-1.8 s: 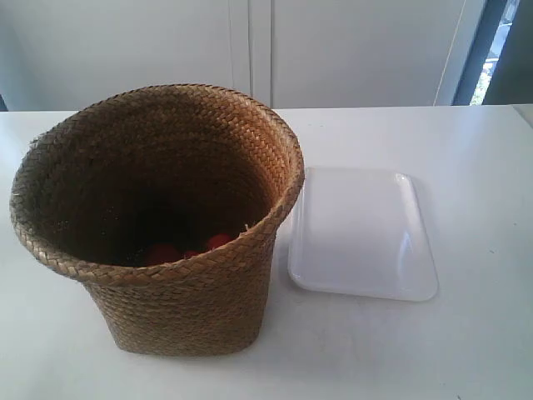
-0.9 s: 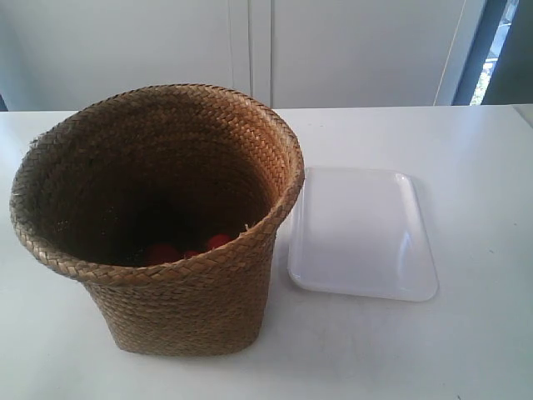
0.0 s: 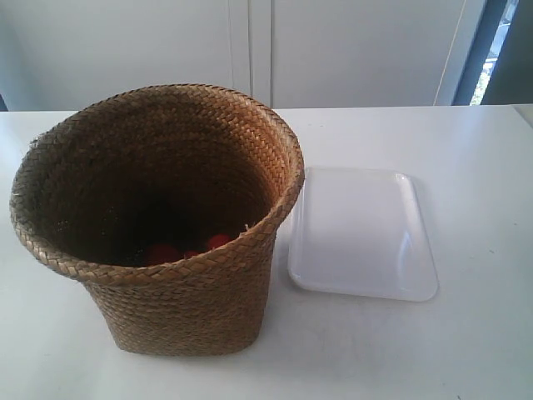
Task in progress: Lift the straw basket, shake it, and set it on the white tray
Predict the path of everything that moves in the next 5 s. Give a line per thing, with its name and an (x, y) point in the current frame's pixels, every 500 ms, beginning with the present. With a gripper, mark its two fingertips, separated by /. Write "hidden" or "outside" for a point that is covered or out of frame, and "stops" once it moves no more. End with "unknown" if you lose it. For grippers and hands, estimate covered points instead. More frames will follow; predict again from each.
robot's right gripper: outside outside outside outside outside (397, 1)/(438, 24) (280, 85)/(336, 106) (269, 133)/(323, 147) (269, 149)/(326, 156) (253, 170)/(310, 175) (261, 180)/(301, 183)

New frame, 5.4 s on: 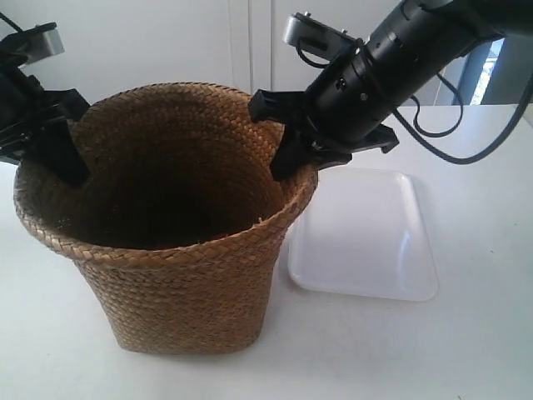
woven straw basket: (168, 213) (190, 143) (212, 136) (214, 131) (213, 133) (216, 138) (214, 125) (214, 160) (217, 173) (215, 184) (214, 194)
robot's left gripper: outside outside outside/(4, 71) outside/(4, 61) outside/(5, 65) outside outside outside outside/(1, 90) outside outside
robot's right gripper: (276, 177)/(285, 178) (288, 117)/(297, 117) (305, 121)/(315, 120) (305, 115)/(315, 114) (306, 118)/(315, 117) (310, 126)/(320, 125) (312, 102)/(322, 101) (312, 140)/(321, 139) (314, 156)/(324, 155) (317, 162)/(327, 160) (313, 144)/(324, 142)

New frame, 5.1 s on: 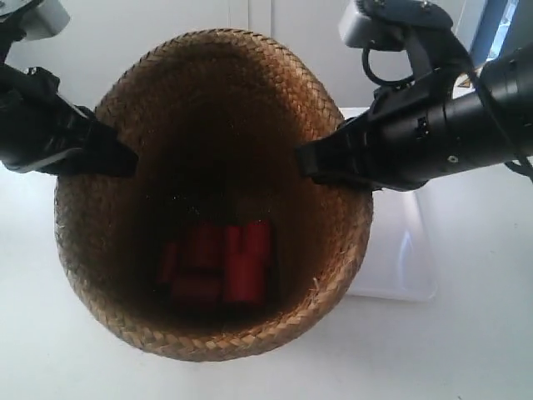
woven straw basket: (214, 196) (207, 165) (197, 109) (192, 114) (201, 57) (201, 96) (199, 144) (196, 133) (208, 118) (255, 102) (304, 109)
robot's left gripper: outside outside outside outside outside outside outside outside outside outside (89, 4)/outside
robot's right gripper: (312, 171)/(322, 169) (298, 131)/(308, 129) (302, 71)/(313, 70) (305, 75)/(316, 74) (306, 94)/(317, 94) (303, 138)/(314, 137) (304, 84)/(315, 84) (311, 116)/(322, 116) (323, 102)/(334, 100) (369, 80)/(381, 79) (406, 73)/(416, 72)

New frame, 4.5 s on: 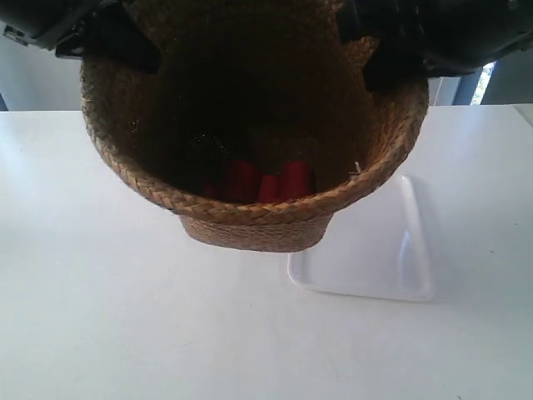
woven straw basket: (255, 102) (304, 109) (349, 117) (365, 121) (377, 127) (380, 132) (381, 137) (382, 142) (386, 147) stops
robot's left gripper: outside (89, 4)/outside (146, 16)/(155, 8) (175, 21)/(184, 14) (194, 33)/(203, 26) (197, 40)/(206, 34) (201, 44)/(210, 37) (197, 46)/(215, 34) (193, 44)/(225, 21) (178, 14)/outside outside
robot's right gripper: (369, 80)/(381, 79) (406, 73)/(416, 72) (450, 86)/(460, 85) (461, 92)/(471, 90) (471, 94)/(482, 93) (469, 98)/(479, 97) (468, 110)/(478, 109) (467, 108)/(483, 106) (447, 100)/(502, 92) (451, 74)/(510, 67) (496, 11)/outside

